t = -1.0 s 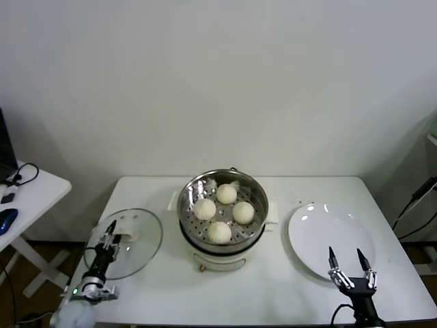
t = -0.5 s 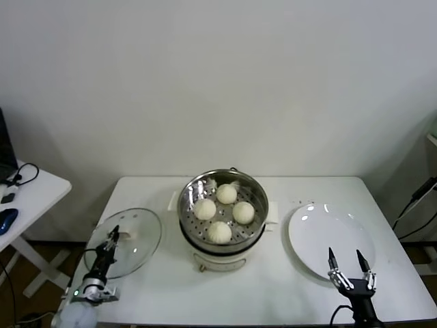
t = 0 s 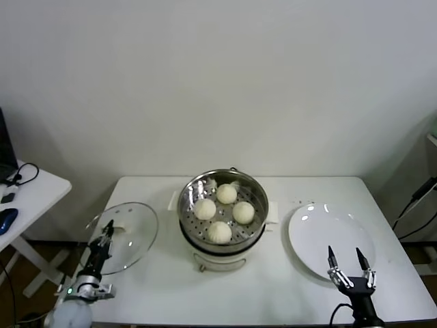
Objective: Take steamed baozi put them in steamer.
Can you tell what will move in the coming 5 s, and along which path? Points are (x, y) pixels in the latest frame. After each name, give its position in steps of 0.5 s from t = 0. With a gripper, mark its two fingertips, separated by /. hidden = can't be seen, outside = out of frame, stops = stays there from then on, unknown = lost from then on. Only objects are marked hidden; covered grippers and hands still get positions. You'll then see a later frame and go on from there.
glass lid with white handle: (119, 237) (115, 222) (113, 206) (126, 195) (156, 198) (191, 199) (219, 200) (226, 202) (225, 204) (223, 206) (223, 207)
robot's left gripper: (111, 223)/(112, 224) (107, 208)/(108, 209) (101, 188)/(103, 190) (111, 173)/(112, 174) (144, 175)/(145, 177) (181, 177)/(182, 179) (210, 177)/(211, 179) (222, 178)/(222, 180) (223, 180)/(223, 182) (221, 184)/(221, 185) (220, 185)/(221, 186)
robot's right gripper: (361, 251)/(333, 247) (360, 251)/(332, 248) (357, 251)/(329, 249) (354, 252)/(327, 250) (351, 254)/(324, 253) (351, 256)/(323, 255) (354, 257)/(326, 256) (355, 257)/(327, 256) stops

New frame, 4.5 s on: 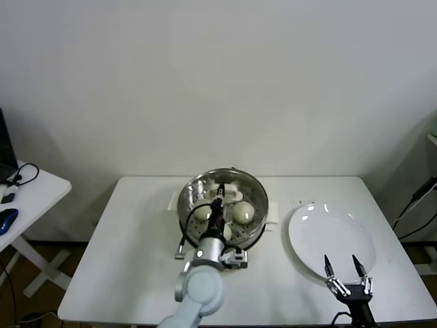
robot's left gripper: (221, 184)/(221, 185) (220, 185)/(221, 186) (221, 186)/(221, 188) (219, 185)/(220, 187) (220, 186)/(220, 187) (218, 181)/(219, 191) (212, 178)/(217, 197) (197, 179)/(209, 199) (157, 191)/(183, 207) (115, 211)/(143, 215) (94, 232)/(122, 231)
robot's right gripper: (357, 257)/(329, 256) (358, 257)/(329, 256) (358, 257)/(329, 256) (358, 257)/(329, 256) (358, 257)/(329, 255) (357, 257)/(328, 255) (353, 258)/(325, 256) (351, 260)/(323, 259) (353, 263)/(325, 260) stops

